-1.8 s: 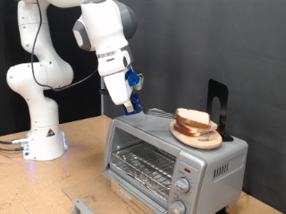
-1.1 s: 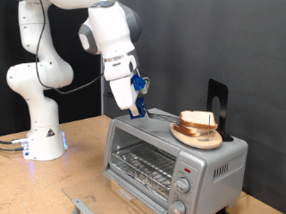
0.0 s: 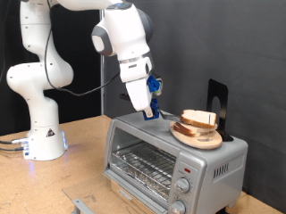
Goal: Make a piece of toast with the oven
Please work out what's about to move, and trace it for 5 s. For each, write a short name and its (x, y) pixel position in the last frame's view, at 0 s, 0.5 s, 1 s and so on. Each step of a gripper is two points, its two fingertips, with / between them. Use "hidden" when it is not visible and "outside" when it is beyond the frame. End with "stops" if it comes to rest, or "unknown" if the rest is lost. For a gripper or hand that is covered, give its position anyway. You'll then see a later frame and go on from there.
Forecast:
white bread slice: (199, 119) (200, 119) (201, 119) (201, 118) (202, 117) (198, 112) (194, 105) (189, 99) (174, 99) (151, 102) (136, 107)
spatula with blue grip block: (154, 110) (160, 115) (168, 114) (169, 113) (170, 112) (166, 108) (162, 103) (157, 98) (141, 99) (120, 103) (106, 108)
gripper: (150, 115)/(152, 109) (157, 121)/(158, 115) (165, 118)/(165, 113) (165, 118)/(166, 113) (167, 118)/(168, 113) (163, 114)/(163, 109) (158, 105)/(159, 100) (153, 100)/(154, 95) (139, 106)/(140, 100) (115, 107)/(118, 102) (96, 112)/(100, 106)

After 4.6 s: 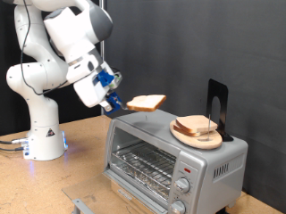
white bread slice: (146, 103) (134, 109) (122, 115) (110, 124) (102, 149) (101, 159) (105, 158) (114, 159) (126, 157) (140, 153) (150, 152)
spatula with blue grip block: (115, 104) (104, 109) (92, 115) (81, 124) (73, 144) (71, 152) (75, 153) (83, 154) (95, 151) (108, 146) (114, 142)
gripper: (111, 109)/(114, 103) (95, 111)/(99, 105) (91, 116)/(95, 110) (75, 129)/(80, 122) (67, 150)/(72, 143) (65, 159)/(71, 151) (69, 158)/(73, 151) (78, 161)/(80, 154) (94, 157)/(91, 153) (113, 150)/(109, 147) (112, 147)/(106, 145)

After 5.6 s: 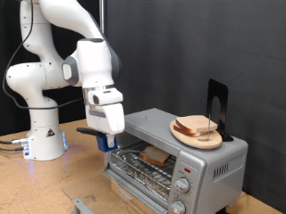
spatula with blue grip block: (110, 142) (109, 140) (89, 136) (75, 130) (86, 120) (96, 109) (106, 101) (122, 97) (140, 95) (146, 100) (147, 110)
gripper: (110, 146)/(105, 144) (107, 144)/(104, 141) (87, 145)/(87, 142) (68, 135)/(70, 133) (73, 128)/(75, 125) (88, 108)/(91, 104) (98, 107)/(101, 104) (118, 105)/(119, 101) (139, 97)/(139, 93) (143, 105)/(143, 101) (145, 114)/(144, 109)

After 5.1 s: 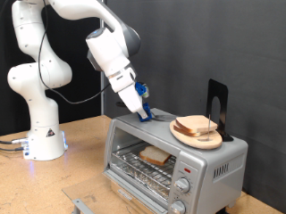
gripper: (145, 116)/(145, 110) (147, 115)/(147, 106) (142, 101)/(142, 93) (123, 106)/(124, 95) (96, 101)/(99, 90) (87, 102)/(94, 88) (74, 121)/(93, 101) (63, 129)/(82, 109) (58, 134)/(73, 111) (54, 140)/(70, 116) (46, 148)/(62, 123)

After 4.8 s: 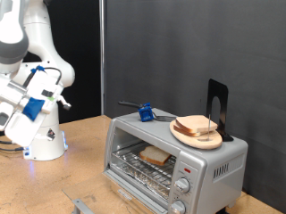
glass oven door: (111, 199) (111, 199) (111, 199) (111, 199) (114, 193) (117, 187) (129, 173) (139, 165) stops
gripper: (54, 137)/(68, 111) (40, 168)/(59, 143) (47, 196)/(65, 172) (66, 209)/(83, 185) (78, 188)/(88, 163) (80, 168)/(88, 142) (103, 156)/(110, 130) (119, 146)/(124, 121) (110, 147)/(118, 122) (97, 147)/(105, 122) (96, 143)/(104, 118)

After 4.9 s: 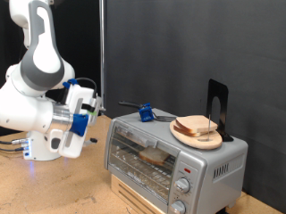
gripper: (96, 139)/(104, 114) (99, 137)/(105, 111) (107, 153)/(113, 124) (116, 166)/(124, 136) (122, 188)/(132, 157) (129, 202)/(138, 169) outside/(147, 186) outside/(151, 194) outside/(155, 202) outside/(170, 200) outside/(179, 196)

